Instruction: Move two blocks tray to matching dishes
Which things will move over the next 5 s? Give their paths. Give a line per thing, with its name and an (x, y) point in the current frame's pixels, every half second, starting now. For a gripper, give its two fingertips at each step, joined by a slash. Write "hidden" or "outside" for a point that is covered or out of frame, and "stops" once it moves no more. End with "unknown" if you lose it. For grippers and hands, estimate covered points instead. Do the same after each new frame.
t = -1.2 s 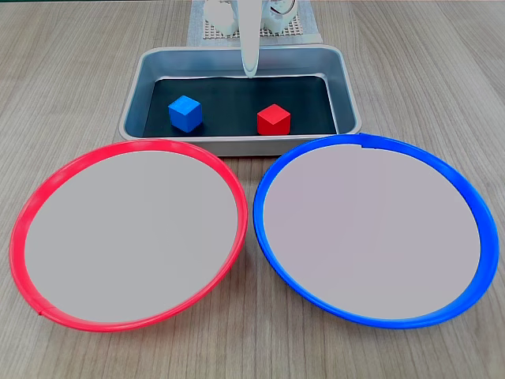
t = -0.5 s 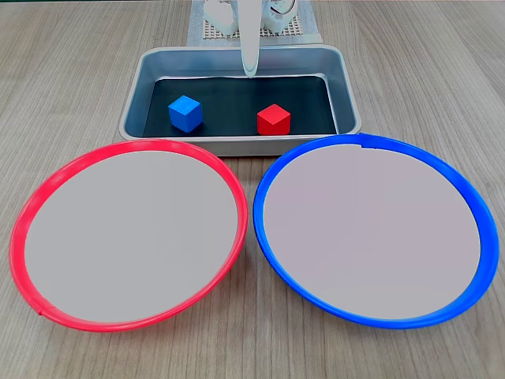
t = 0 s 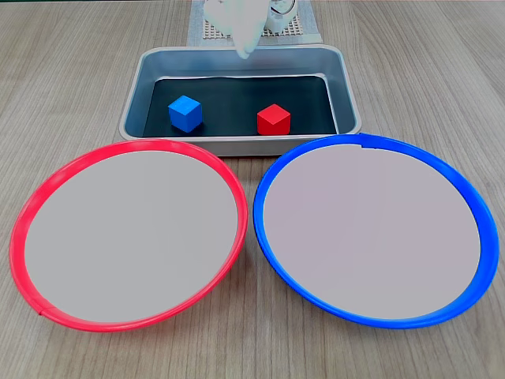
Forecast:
red cube: (274, 121) (274, 121) (269, 108) (242, 117) (194, 187) (147, 257) stops
blue cube: (185, 114) (185, 114) (185, 114) (185, 114) (185, 114) (185, 114) (183, 113) (231, 142) (313, 193) (370, 233) (355, 234)
white robot gripper: (243, 58)/(247, 53) (256, 90)/(287, 98) (255, 101)/(287, 113) (232, 77)/(264, 90) (200, 65)/(232, 77) (168, 53)/(200, 65) (163, 98)/(191, 109) (213, 143)/(250, 151) (299, 189)/(354, 191) (371, 191)/(426, 184) (314, 94)/(327, 84)

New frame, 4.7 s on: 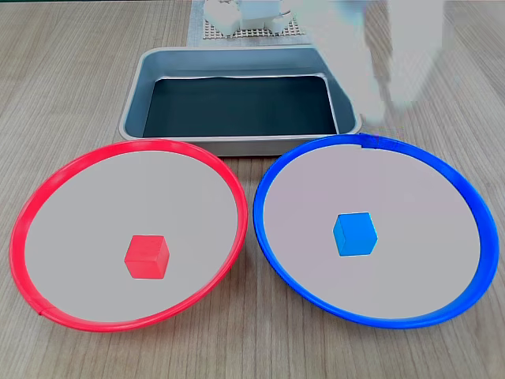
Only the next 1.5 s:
white robot gripper: (376, 122)/(402, 107) (274, 75)/(277, 68) (253, 74)/(252, 69) (254, 77)/(253, 72)

